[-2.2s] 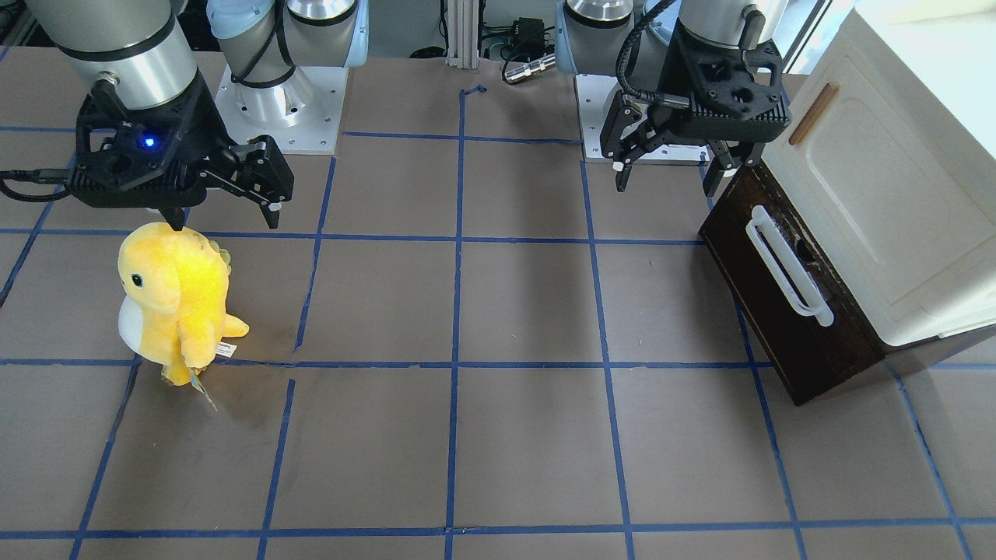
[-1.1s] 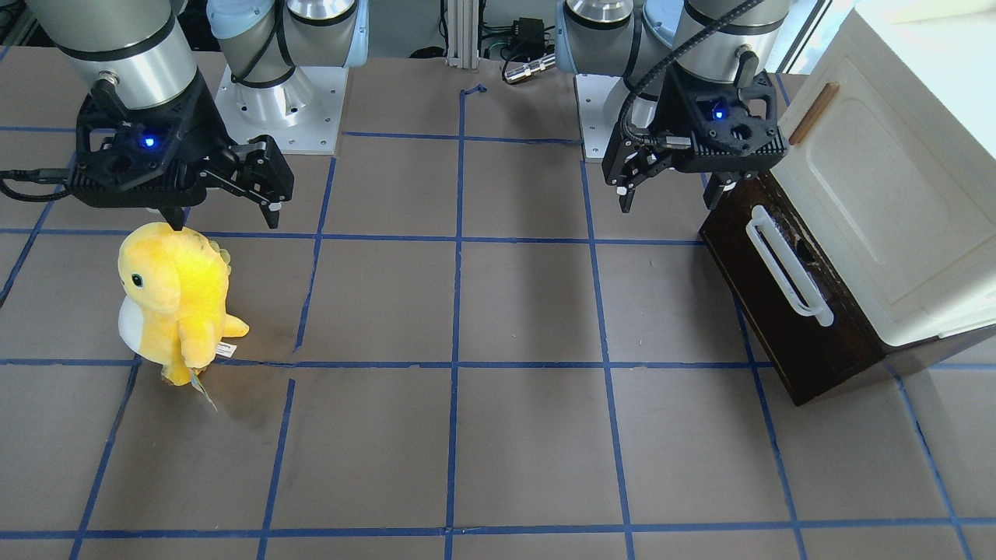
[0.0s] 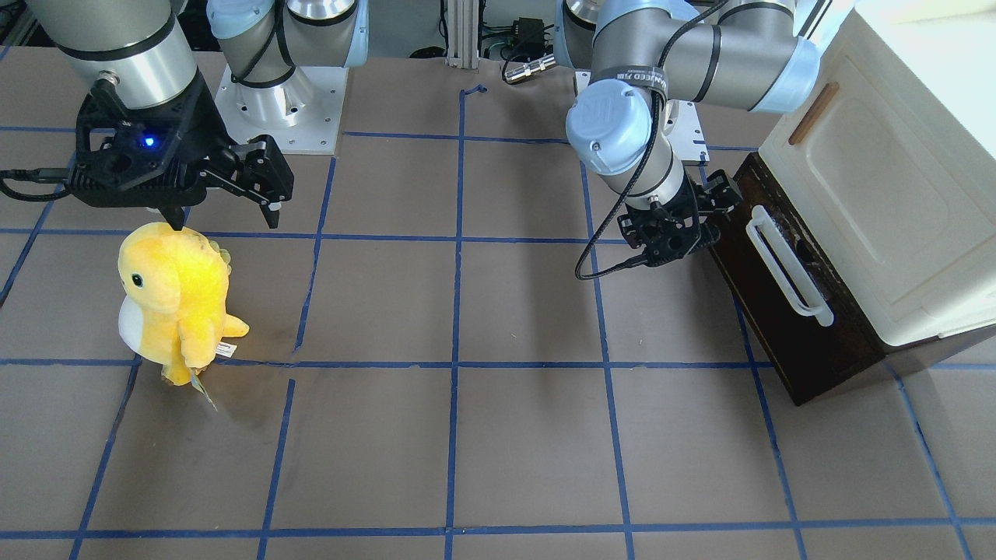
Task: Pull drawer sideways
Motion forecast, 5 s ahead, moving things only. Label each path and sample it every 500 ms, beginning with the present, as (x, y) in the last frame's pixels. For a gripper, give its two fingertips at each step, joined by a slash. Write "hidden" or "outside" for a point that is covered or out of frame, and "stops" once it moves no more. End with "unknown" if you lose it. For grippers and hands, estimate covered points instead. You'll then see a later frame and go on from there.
robot's left gripper: (724, 217)/(665, 242) (758, 233)/(703, 258) (790, 236)/(739, 260) (792, 246)/(742, 267) (798, 250)/(750, 270) (800, 251)/(753, 270) (798, 253)/(757, 269) (797, 254)/(760, 268) stops

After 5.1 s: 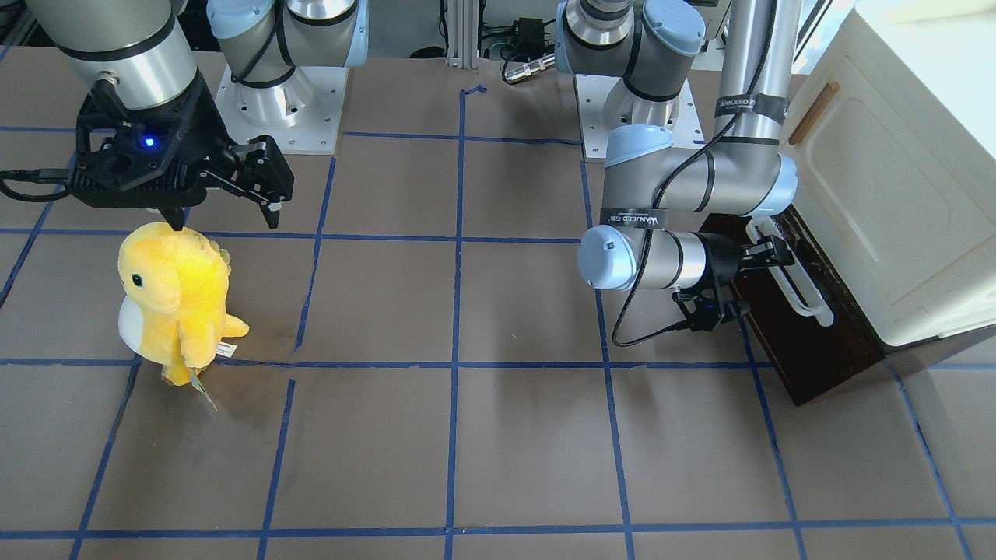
robot's left gripper: (792, 257)/(767, 266) (789, 258)/(771, 265) (787, 259)/(774, 264) (786, 260)/(774, 265) (783, 262)/(771, 267) (779, 263)/(767, 268) (769, 270)/(758, 274) (760, 272)/(749, 277) stops

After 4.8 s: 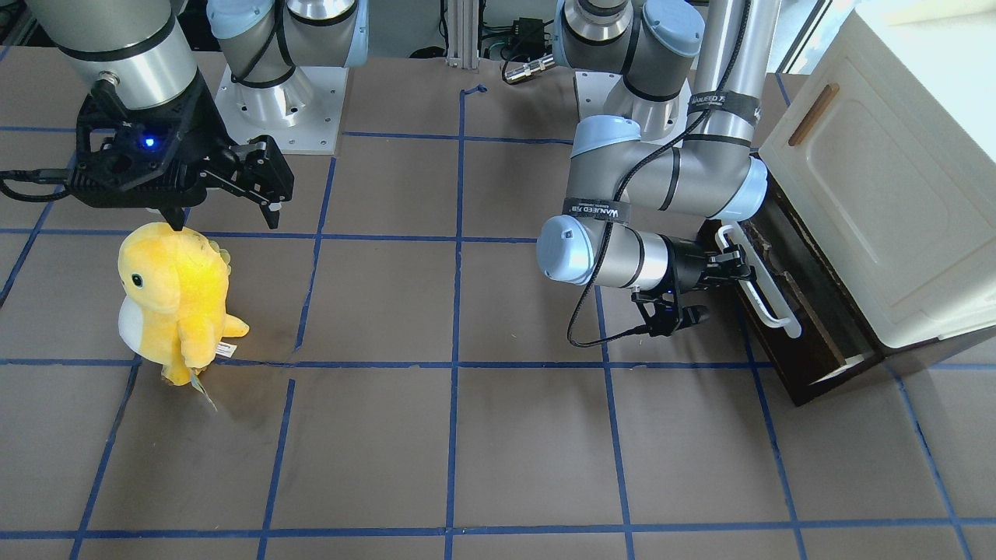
robot's left gripper: (754, 273)/(742, 278) (748, 276)/(737, 280) (736, 278)/(725, 282) (726, 280)/(714, 284) (722, 281)/(710, 285) (718, 281)/(706, 285) (722, 278)/(698, 286) (714, 269)/(661, 287) (666, 256)/(602, 267) (660, 207)/(586, 211) (689, 192)/(613, 192)

